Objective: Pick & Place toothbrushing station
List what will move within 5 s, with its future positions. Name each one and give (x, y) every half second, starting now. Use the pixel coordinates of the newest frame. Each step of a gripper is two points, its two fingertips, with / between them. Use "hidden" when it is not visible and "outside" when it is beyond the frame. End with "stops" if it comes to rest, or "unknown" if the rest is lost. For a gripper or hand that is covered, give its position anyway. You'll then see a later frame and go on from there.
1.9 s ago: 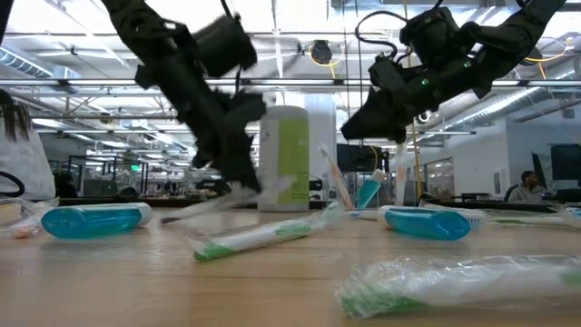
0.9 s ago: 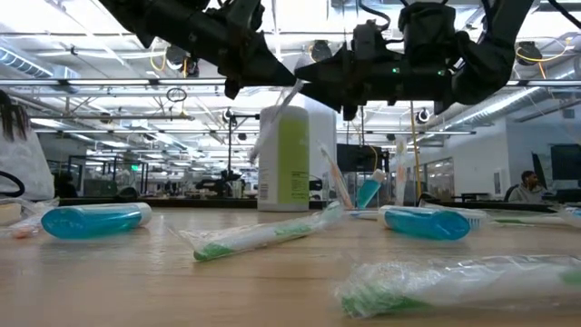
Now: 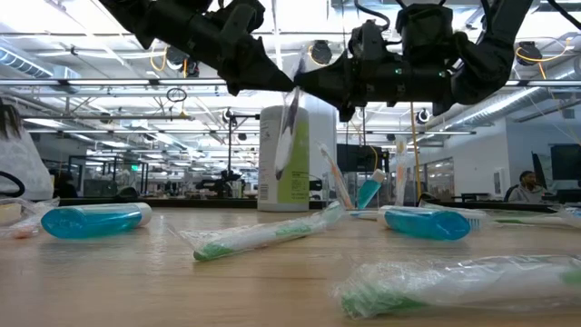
wrapped purple toothbrush: (290, 118) (312, 120) (349, 135) (347, 158) (345, 160) (340, 162) (333, 164) stops
robot's left gripper: (293, 87)/(293, 86) (268, 117)/(273, 116) (267, 116)/(272, 117) (272, 110)/(277, 110) (272, 110)/(277, 110) (272, 110)/(277, 110) (272, 110)/(277, 110) (272, 110)/(277, 110) (273, 109)/(278, 109) (279, 98)/(285, 96) (279, 98)/(285, 96)
robot's right gripper: (298, 82)/(298, 83) (318, 89)/(318, 90) (352, 111)/(352, 111) (344, 138)/(346, 138) (341, 141)/(343, 142) (337, 135)/(339, 135) (331, 130)/(337, 131) (323, 117)/(331, 120) (324, 109)/(331, 111) (417, 179)/(421, 180) (464, 220)/(468, 217)

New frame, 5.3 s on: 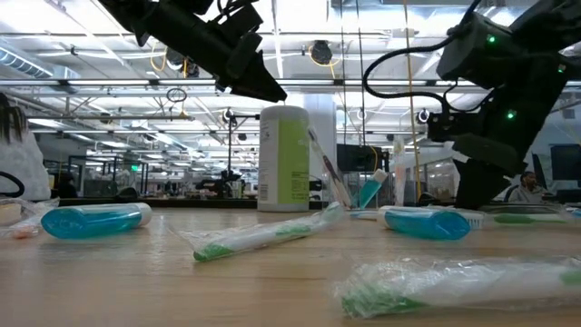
wrapped green toothbrush: (501, 216) (462, 192) (423, 167) (384, 143) (403, 157) (410, 160) (413, 162) stops
robot's left gripper: (279, 98)/(285, 96) (279, 99)/(286, 95) (279, 98)/(286, 94) (280, 97)/(287, 94) (277, 103)/(283, 100) (276, 104)/(282, 102) (276, 104)/(283, 101) (272, 111)/(279, 106) (218, 153)/(226, 150) (72, 170)/(84, 172) outside/(20, 208)
robot's right gripper: (478, 236)/(481, 233) (397, 147)/(398, 147) (371, 81)/(371, 82) (371, 121)/(372, 121) (388, 132)/(390, 132) (411, 141)/(413, 142) (404, 156)/(414, 159) (415, 160)/(429, 159) (410, 145)/(421, 144) (413, 136)/(424, 136) (413, 137)/(424, 137)

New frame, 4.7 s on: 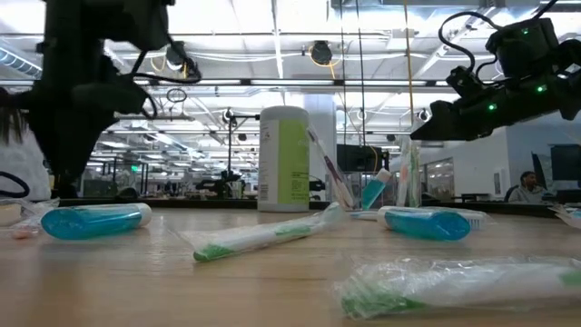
wrapped purple toothbrush: (329, 164) (329, 164) (329, 164) (329, 164) (329, 164) (329, 164) (328, 163) (323, 154) (318, 145) (312, 143) (301, 167)
wrapped pink toothbrush: (27, 224) (45, 223) (62, 221) (80, 220) (198, 158) (312, 77) (354, 91) (352, 116) (349, 142) (348, 163) (348, 163)
robot's left gripper: (47, 170)/(62, 174) (28, 217)/(48, 220) (143, 205)/(158, 198) (126, 230)/(138, 227) (214, 178)/(214, 178) (320, 23)/(321, 23) (365, 65)/(365, 65) (366, 114)/(367, 114) (359, 140)/(364, 141) (340, 95)/(352, 94) (358, 81)/(364, 77)
robot's right gripper: (413, 136)/(424, 136) (412, 133)/(424, 133) (410, 125)/(422, 125) (410, 125)/(421, 126) (405, 119)/(414, 123) stops

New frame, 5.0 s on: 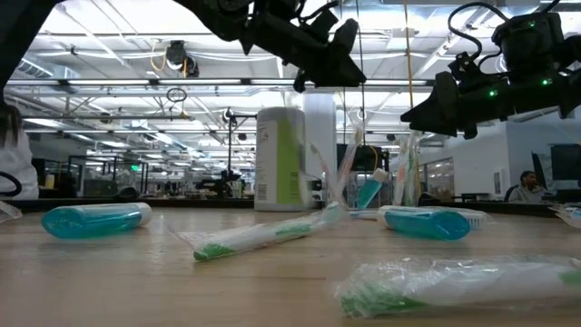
wrapped purple toothbrush: (301, 167) (203, 209) (203, 209) (203, 209) (203, 209) (203, 209) (204, 209) (212, 210) (221, 211) (241, 186) (272, 125)
robot's left gripper: (358, 81)/(364, 77) (336, 111)/(338, 110) (239, 144)/(246, 140) (194, 181)/(208, 176) (181, 190)/(197, 185) (175, 195)/(191, 190) (173, 210)/(189, 205) (197, 196)/(211, 190) (201, 217)/(214, 211) (213, 208)/(215, 206) (281, 93)/(281, 93)
robot's right gripper: (402, 119)/(411, 126) (402, 120)/(409, 127) (402, 124)/(410, 132) (401, 120)/(407, 129) (401, 122)/(407, 131) (400, 116)/(405, 126) (403, 119)/(405, 129) (410, 121)/(407, 133) (409, 120)/(407, 133) (409, 119)/(407, 131) (402, 75)/(399, 91)

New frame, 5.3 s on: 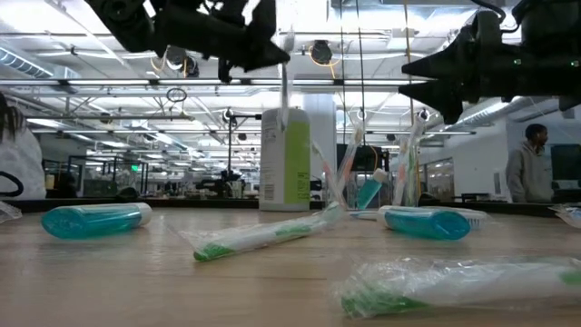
wrapped purple toothbrush: (286, 80) (333, 91) (342, 116) (342, 144) (344, 167) (351, 167) stops
robot's left gripper: (289, 58)/(289, 57) (340, 54)/(340, 54) (351, 106)/(351, 106) (345, 136)/(349, 136) (341, 146)/(346, 147) (335, 119)/(352, 123) (312, 70)/(325, 68) (265, 71)/(277, 66) (248, 95)/(254, 90) (233, 66)/(238, 59) (230, 69)/(234, 62)
robot's right gripper: (402, 70)/(399, 88) (398, 81)/(399, 98) (398, 78)/(399, 94) (398, 81)/(399, 97) (398, 87)/(399, 101) (398, 92)/(399, 106) (404, 109)/(405, 125) (421, 120)/(418, 140) (369, 53)/(357, 71) (388, 119)/(370, 115) (450, 196)/(422, 185)

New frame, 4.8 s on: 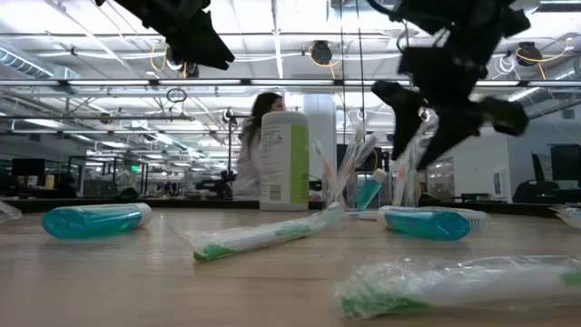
blue and white toothbrush: (416, 217) (420, 216) (425, 216) (415, 188) (396, 143) (387, 122) (391, 147) (402, 157) (406, 163) stops
robot's right gripper: (421, 167)/(399, 159) (448, 213)/(422, 197) (464, 239)/(443, 229) (422, 195)/(420, 193) (372, 64)/(373, 64) (378, 102)/(378, 102) (374, 120)/(376, 120) (391, 123)/(392, 123) (400, 133)/(402, 133) (398, 139)/(409, 137) (399, 113)/(414, 108)

